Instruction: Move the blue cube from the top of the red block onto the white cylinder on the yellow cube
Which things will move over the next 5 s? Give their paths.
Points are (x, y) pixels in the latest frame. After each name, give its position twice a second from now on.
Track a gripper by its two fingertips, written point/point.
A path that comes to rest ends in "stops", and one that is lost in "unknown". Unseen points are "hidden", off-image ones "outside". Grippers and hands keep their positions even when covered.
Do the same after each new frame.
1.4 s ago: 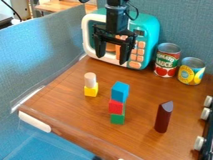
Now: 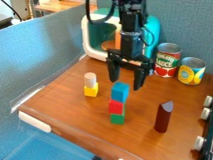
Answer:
blue cube: (120, 92) (119, 90) (116, 92) (117, 92) (117, 91) (115, 85) (97, 66) (85, 64) (86, 68) (89, 70) (89, 70)
black robot gripper: (113, 82)/(136, 89) (112, 83)/(134, 92) (106, 86)/(129, 95) (109, 86)/(126, 93) (110, 86)/(125, 92) (107, 79)/(123, 85) (88, 61)/(104, 65) (77, 61)/(91, 62) (78, 65)/(92, 66) (81, 66)/(95, 68) (79, 67)/(97, 68)

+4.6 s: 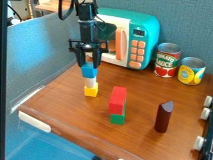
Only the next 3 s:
black robot gripper: (82, 66)/(96, 68) (79, 67)/(98, 68) (80, 64)/(102, 66) (82, 57)/(104, 61) (95, 66)/(116, 74) (104, 73)/(125, 81) (103, 73)/(125, 81)

